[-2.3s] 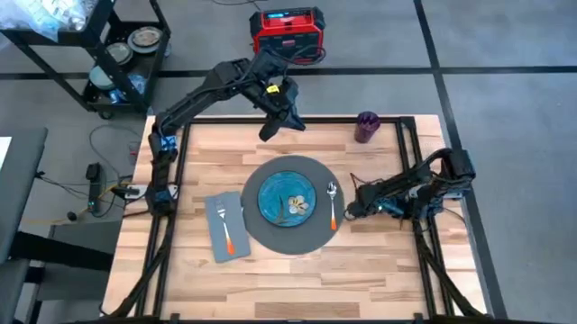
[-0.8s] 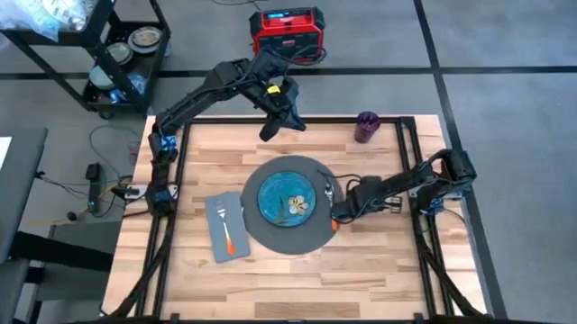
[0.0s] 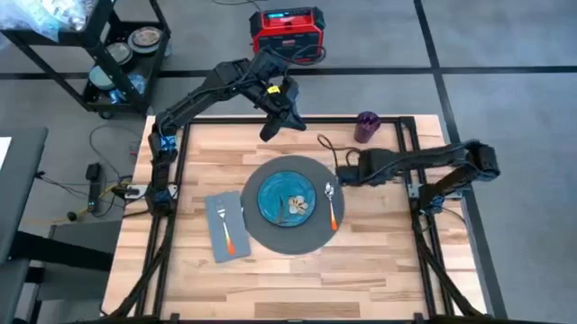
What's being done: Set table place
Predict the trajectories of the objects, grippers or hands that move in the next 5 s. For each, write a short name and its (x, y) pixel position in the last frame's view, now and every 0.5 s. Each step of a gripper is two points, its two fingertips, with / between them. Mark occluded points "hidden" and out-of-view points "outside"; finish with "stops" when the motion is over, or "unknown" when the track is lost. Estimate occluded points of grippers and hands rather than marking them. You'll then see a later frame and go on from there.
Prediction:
left gripper: (264, 141)/(305, 130) (267, 148)/(305, 140) (267, 148)/(306, 140) (267, 148)/(306, 140) (267, 148)/(305, 140) (266, 148)/(304, 140) stops
right gripper: (343, 184)/(343, 176) (345, 184)/(345, 176) (350, 190)/(350, 181) (357, 184)/(355, 176) (356, 182)/(355, 174) (351, 182)/(351, 175) (352, 184)/(351, 178) (357, 181)/(355, 176) (359, 177)/(357, 173) (361, 179)/(365, 176) (361, 182)/(365, 178)

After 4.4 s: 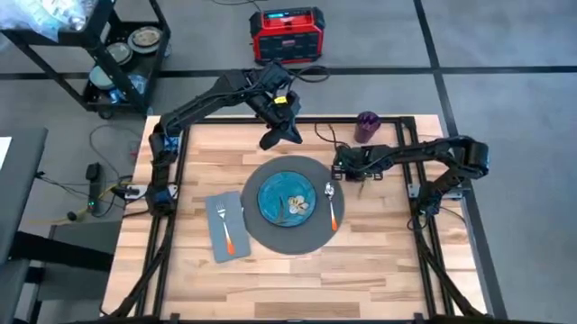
left gripper: (264, 150)/(301, 143) (264, 150)/(301, 143) (264, 150)/(301, 143) (264, 150)/(302, 143) (265, 150)/(302, 142) (265, 150)/(303, 142) (269, 150)/(305, 140) (275, 150)/(307, 137) (276, 151)/(307, 137) (271, 152)/(305, 141) (269, 154)/(303, 143)
right gripper: (362, 178)/(365, 176) (361, 181)/(365, 178) (361, 184)/(365, 180) (361, 187)/(366, 183) (357, 187)/(364, 183) (370, 182)/(372, 173) (374, 183)/(375, 173) (374, 185)/(376, 175) (373, 186)/(372, 172) (370, 184)/(363, 161) (369, 187)/(358, 161)

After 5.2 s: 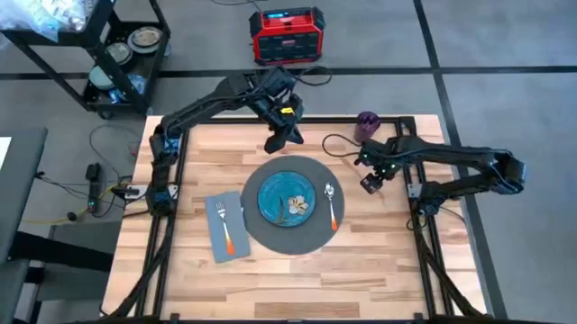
wooden chopsticks: (365, 177) (366, 179) (368, 181) (366, 180) (350, 174) (339, 172) (334, 176) (331, 179) (331, 181) stops
left gripper: (269, 154)/(303, 143) (268, 154)/(302, 144) (267, 154)/(302, 144) (267, 154)/(301, 145) (266, 155)/(300, 145) (266, 155)/(299, 147) (266, 157)/(298, 149) (278, 163)/(304, 156) (307, 178)/(319, 170) (336, 192)/(334, 184) (342, 184)/(349, 169)
right gripper: (369, 190)/(356, 165) (368, 193)/(356, 169) (367, 197)/(356, 172) (365, 199)/(356, 176) (359, 193)/(354, 179) (352, 191)/(351, 182) (344, 195)/(343, 186) (349, 195)/(347, 185) (370, 191)/(367, 178) (392, 186)/(387, 171) (382, 190)/(371, 177)

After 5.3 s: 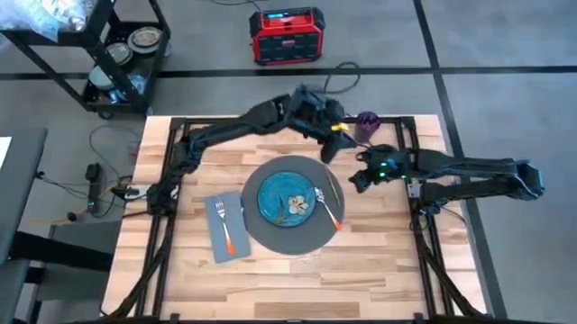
spoon with orange handle: (327, 208) (327, 208) (327, 208) (326, 208) (326, 210) (327, 210) (327, 210) (328, 210) (328, 211) (342, 203) (355, 196)
left gripper: (326, 164)/(356, 146) (288, 141)/(329, 132) (275, 126)/(317, 119) (270, 118)/(311, 110) (269, 116)/(308, 109) (266, 118)/(304, 113) (267, 128)/(301, 125) (268, 130)/(300, 128) (268, 131)/(300, 129) (276, 141)/(304, 139) (283, 151)/(308, 148)
right gripper: (359, 192)/(349, 179) (335, 200)/(329, 190) (329, 203)/(324, 192) (327, 203)/(321, 188) (329, 205)/(323, 190) (326, 212)/(318, 194) (329, 216)/(318, 195) (328, 221)/(318, 199) (326, 226)/(317, 202) (335, 215)/(329, 196) (344, 204)/(341, 190)

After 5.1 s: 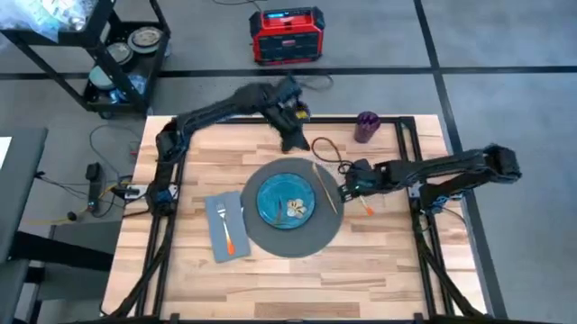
wooden chopsticks: (325, 188) (325, 188) (325, 188) (325, 188) (320, 189) (319, 193) (318, 197) stops
left gripper: (285, 153)/(308, 150) (328, 184)/(330, 176) (288, 139)/(292, 128) (267, 139)/(273, 129) (266, 140)/(273, 130) (264, 133)/(270, 124) stops
right gripper: (345, 202)/(343, 189) (364, 196)/(359, 183) (335, 211)/(328, 198) (321, 213)/(313, 193) (318, 212)/(311, 193) (316, 217)/(310, 200) (314, 219)/(309, 202) (320, 220)/(314, 202) (323, 224)/(318, 208) (336, 209)/(328, 194) (336, 205)/(328, 191)

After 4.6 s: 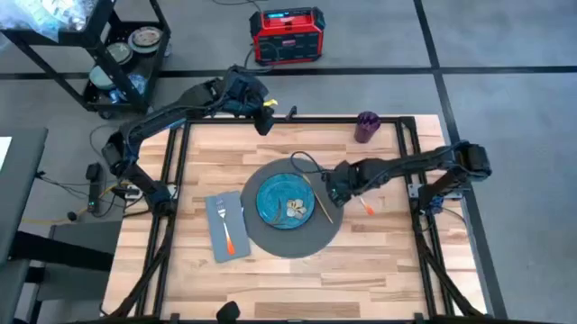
spoon with orange handle: (358, 194) (351, 194) (345, 193) (338, 193) (333, 194) (327, 196) (326, 196) (324, 197) (322, 211) (322, 224) (322, 220)
wooden chopsticks: (317, 198) (317, 198) (317, 198) (317, 198) (317, 198) (317, 198) (317, 198) (315, 199) (316, 208) (319, 222) (319, 220)
blue plate with flower pattern: (286, 201) (285, 201) (285, 201) (285, 201) (285, 201) (285, 201) (285, 201) (283, 201) (284, 203) (294, 211) (295, 209)
left gripper: (262, 136)/(269, 126) (262, 136)/(269, 126) (262, 136)/(269, 126) (261, 136)/(269, 126) (259, 149)/(266, 140) (257, 162)/(264, 153) (251, 198)/(257, 189) (246, 210)/(252, 201) (249, 204)/(255, 195) (258, 204)/(264, 196) (254, 201)/(261, 192)
right gripper: (338, 206)/(330, 192) (335, 205)/(328, 191) (332, 203)/(326, 191) (329, 202)/(324, 190) (329, 200)/(324, 188) (330, 197)/(324, 187) (334, 197)/(327, 186) (330, 199)/(323, 189) (330, 213)/(322, 201) (334, 225)/(326, 214) (338, 223)/(330, 212)

